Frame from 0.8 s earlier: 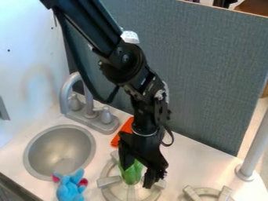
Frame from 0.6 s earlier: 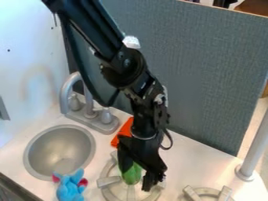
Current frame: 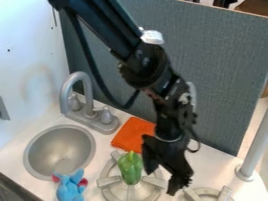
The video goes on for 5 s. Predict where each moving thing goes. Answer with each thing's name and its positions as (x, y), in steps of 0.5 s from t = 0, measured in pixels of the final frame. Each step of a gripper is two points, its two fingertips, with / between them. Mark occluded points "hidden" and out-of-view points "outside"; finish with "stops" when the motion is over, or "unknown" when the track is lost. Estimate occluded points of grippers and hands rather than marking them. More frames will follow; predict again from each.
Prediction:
black robot gripper: (148, 174)/(170, 194) (180, 181)/(204, 199) outside outside outside outside outside outside outside (134, 198)/(161, 199) (121, 171)/(144, 183)

